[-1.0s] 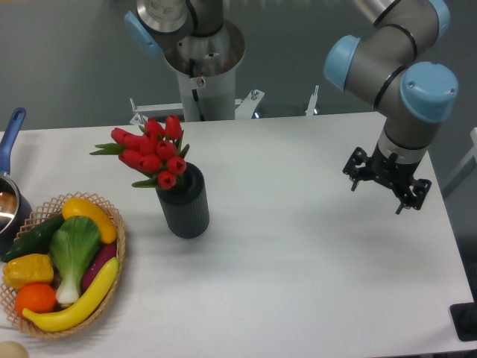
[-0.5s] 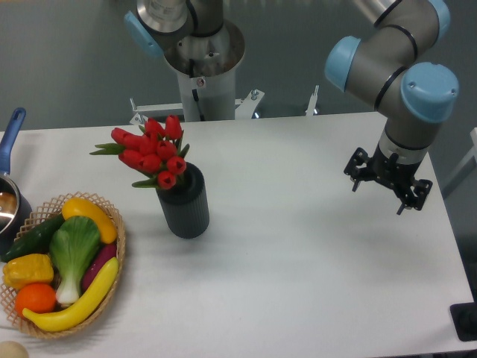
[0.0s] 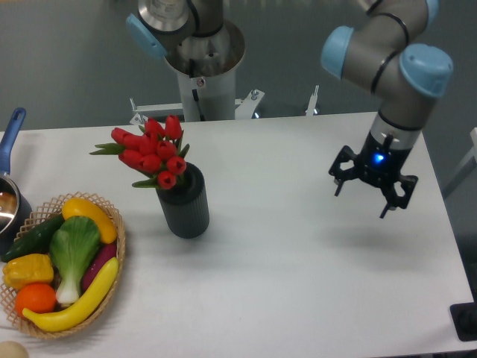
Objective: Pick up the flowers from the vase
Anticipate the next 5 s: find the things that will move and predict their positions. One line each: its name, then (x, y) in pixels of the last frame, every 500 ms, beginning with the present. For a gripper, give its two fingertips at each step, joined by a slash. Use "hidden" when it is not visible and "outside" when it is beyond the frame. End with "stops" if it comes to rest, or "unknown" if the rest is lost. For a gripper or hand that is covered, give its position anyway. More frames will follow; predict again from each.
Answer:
red tulip bouquet: (154, 155) (154, 155) (154, 155) (154, 155) (154, 155) (154, 155) (154, 155) (154, 159) (156, 154) (157, 140) (159, 125)
gripper: (380, 213)/(339, 193) (353, 218)/(311, 198) (294, 212)/(254, 185) (251, 196)/(214, 168) (216, 171)/(183, 144) (211, 169)/(179, 142) (189, 180)/(160, 149) (166, 172)/(165, 172) (168, 169)/(168, 169) (168, 160)/(168, 160) (165, 141)/(165, 141)

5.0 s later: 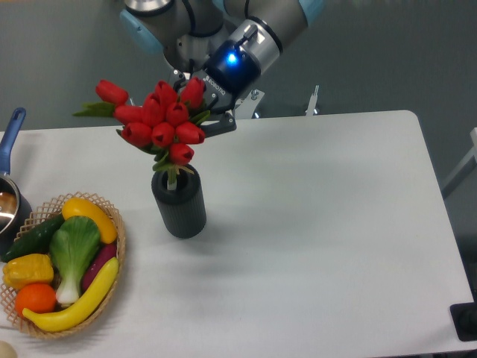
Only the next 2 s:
red tulip bouquet: (159, 125) (165, 107) (171, 89) (244, 122) (318, 164)
gripper: (165, 141)/(165, 141) (157, 120)/(157, 120) (176, 111)/(176, 111) (255, 137)/(255, 137) (319, 158)/(319, 158)

